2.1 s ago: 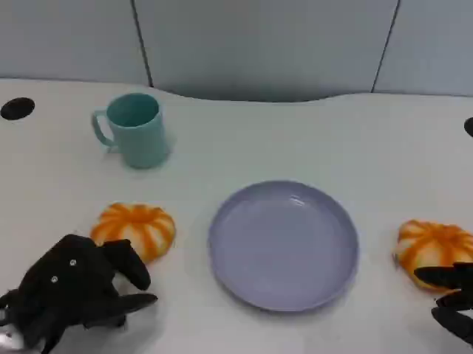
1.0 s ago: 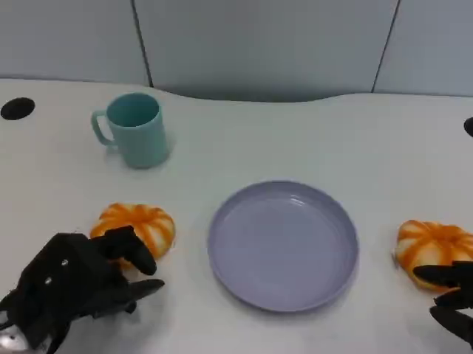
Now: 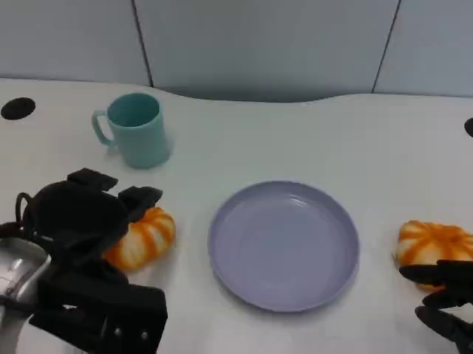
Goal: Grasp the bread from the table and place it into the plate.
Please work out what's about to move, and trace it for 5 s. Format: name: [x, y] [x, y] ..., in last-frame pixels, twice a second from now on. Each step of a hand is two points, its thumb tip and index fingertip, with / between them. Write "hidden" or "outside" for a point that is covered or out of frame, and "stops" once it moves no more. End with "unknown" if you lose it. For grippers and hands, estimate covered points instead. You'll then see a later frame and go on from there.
orange striped ring bread: [133, 237] [132, 237] [132, 237] [133, 234] [134, 228] [136, 213] [141, 189] [166, 159] [216, 164] [271, 189] [292, 193]
left robot hand: [126, 282]/[157, 199] [125, 278]/[151, 205] [124, 274]/[144, 211] [126, 270]/[143, 212] [127, 263]/[139, 207] [129, 247]/[138, 195] [131, 226]/[142, 177] [159, 200]/[168, 146] [204, 205]/[220, 151] [248, 226]/[278, 175] [247, 234]/[296, 180]
right robot hand: [401, 270]/[416, 310] [402, 270]/[418, 312] [403, 271]/[419, 313] [403, 269]/[420, 312] [403, 268]/[420, 311] [402, 264]/[419, 308] [401, 262]/[417, 304] [398, 259]/[414, 301] [396, 258]/[412, 300] stops

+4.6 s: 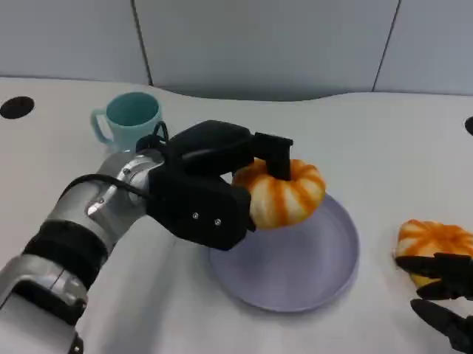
orange striped ring bread: [279, 192] [294, 193] [309, 194] [341, 166] [287, 133] [268, 125] stops
left robot hand: [253, 229]/[285, 178] [246, 235]/[298, 180] [238, 242]/[311, 183] [234, 235]/[303, 184] [227, 227]/[295, 175] [231, 225]/[297, 171] [236, 219]/[301, 163] [239, 218]/[302, 162] [241, 217]/[304, 161] [247, 208]/[307, 152] [259, 181]/[315, 127]
right robot hand: [396, 260]/[412, 302] [394, 260]/[409, 302] [393, 260]/[407, 302] [392, 260]/[407, 302] [394, 262]/[409, 304] [394, 263]/[408, 305] [393, 263]/[408, 305] [392, 264]/[407, 306] [392, 265]/[407, 307] stops

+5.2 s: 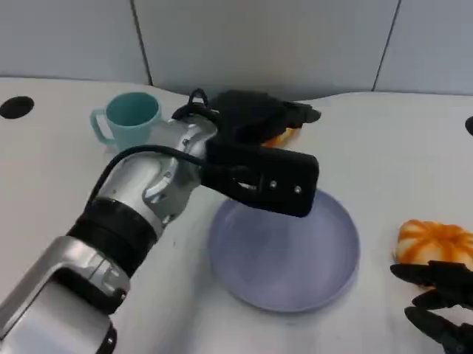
left robot hand: [265, 168]/[319, 116] [265, 167]/[313, 116] [266, 167]/[306, 116] [262, 163]/[297, 107] [262, 160]/[288, 98] [265, 160]/[280, 90] [264, 164]/[278, 94] [259, 162]/[274, 96] [251, 167]/[260, 102] [217, 185]/[230, 150] [182, 217]/[182, 202]

